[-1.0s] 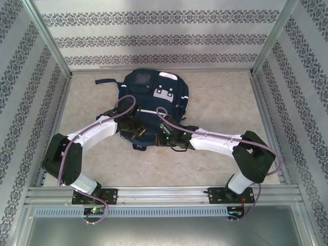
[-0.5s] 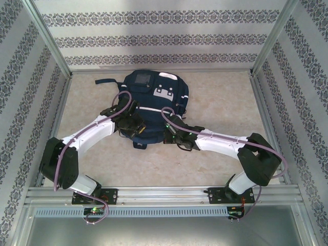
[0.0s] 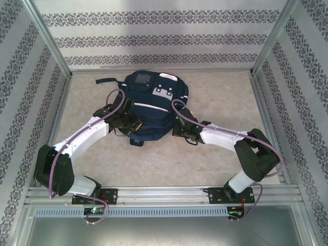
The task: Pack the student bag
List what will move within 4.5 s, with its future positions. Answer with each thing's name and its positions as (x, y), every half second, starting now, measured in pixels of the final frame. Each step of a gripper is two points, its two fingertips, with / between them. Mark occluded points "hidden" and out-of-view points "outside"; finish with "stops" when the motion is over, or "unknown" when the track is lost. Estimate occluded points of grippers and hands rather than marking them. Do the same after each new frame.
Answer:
navy blue backpack: (152, 105) (153, 108) (155, 118) (158, 123) stops
robot's left gripper: (139, 125)/(139, 125) (141, 128)/(141, 128) (154, 145)/(155, 145) (155, 154)/(164, 148) (132, 130)/(152, 132) (93, 122)/(112, 120) (98, 121)/(115, 121) (99, 117)/(116, 117) stops
robot's right gripper: (177, 129)/(178, 129) (179, 125)/(189, 127) (206, 117)/(219, 123) (206, 119)/(222, 126) (218, 110)/(236, 119) (208, 113)/(228, 112) (219, 120)/(235, 122) (212, 109)/(230, 109) stops

